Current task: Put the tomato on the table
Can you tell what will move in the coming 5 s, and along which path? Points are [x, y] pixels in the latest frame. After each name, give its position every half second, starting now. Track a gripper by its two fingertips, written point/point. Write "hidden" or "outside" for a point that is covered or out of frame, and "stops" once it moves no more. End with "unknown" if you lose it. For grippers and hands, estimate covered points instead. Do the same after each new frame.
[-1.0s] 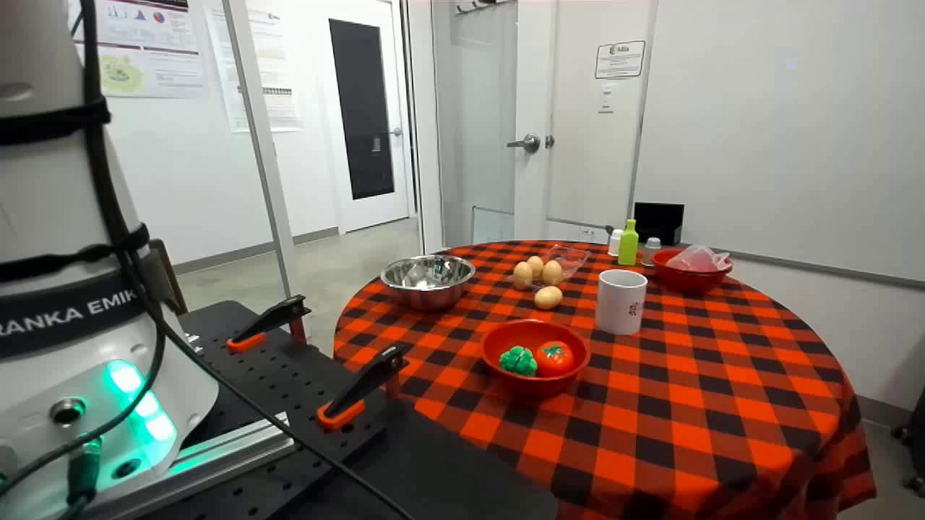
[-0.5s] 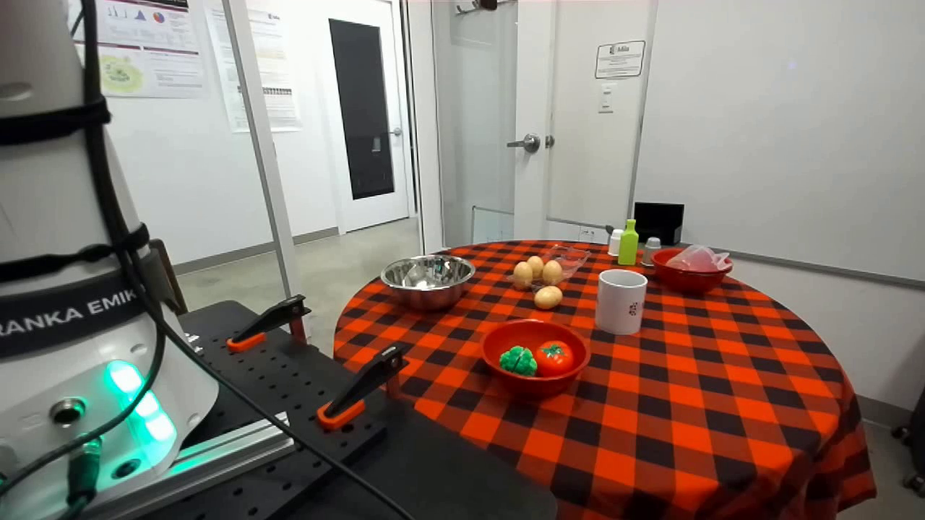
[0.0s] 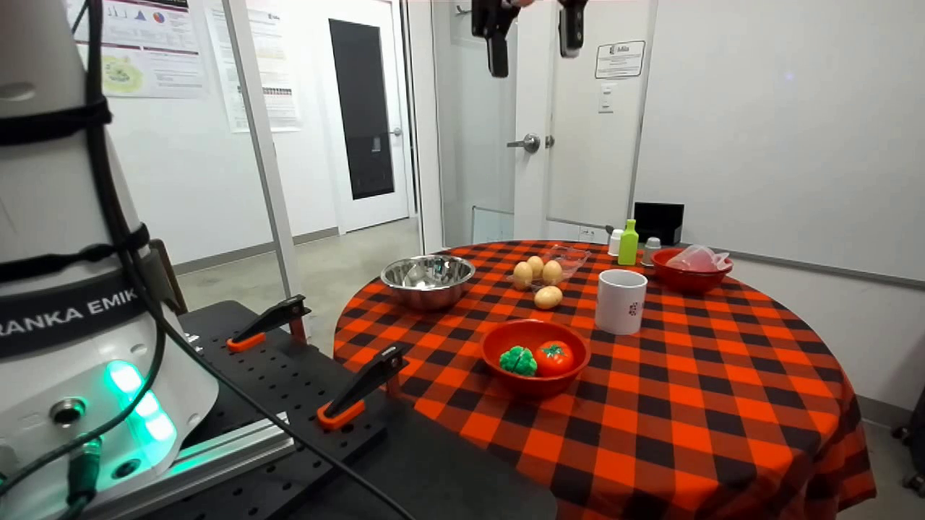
gripper: [574, 58]/[508, 78] [546, 189]/[496, 182] [531, 259]/[492, 241] [527, 298]/[495, 275] [532, 336]/[503, 310] [542, 359]/[515, 331] [546, 364]/[526, 337] [549, 371]/[532, 344] [556, 383]/[539, 356] [557, 381]/[541, 357] [555, 374]/[542, 357]

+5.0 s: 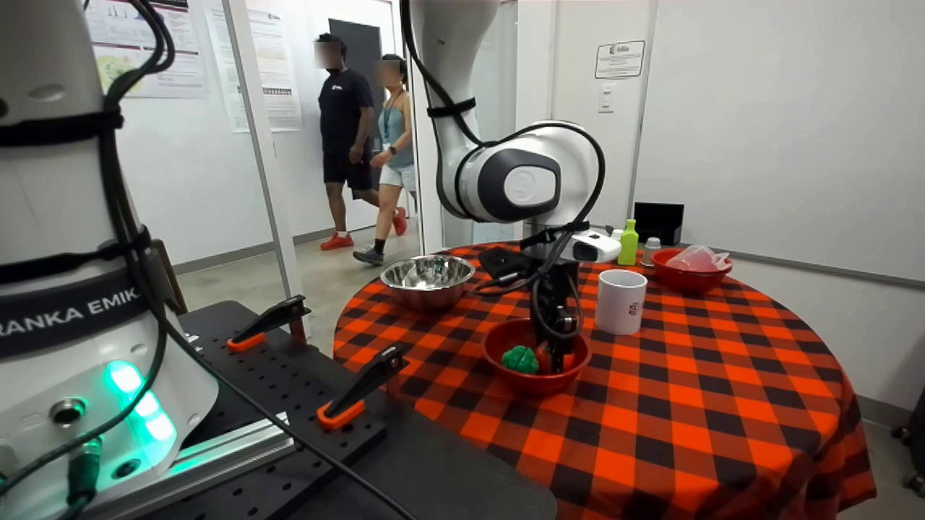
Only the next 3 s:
red tomato: [555, 355] [550, 340] [539, 299] [513, 287] [506, 291] [507, 303] [509, 312]
gripper: [555, 374]/[542, 357] [553, 355]/[538, 341] [547, 313]/[527, 305] [520, 289]/[496, 282] [517, 317]/[492, 308] [519, 327]/[493, 318] [536, 318]/[498, 306]

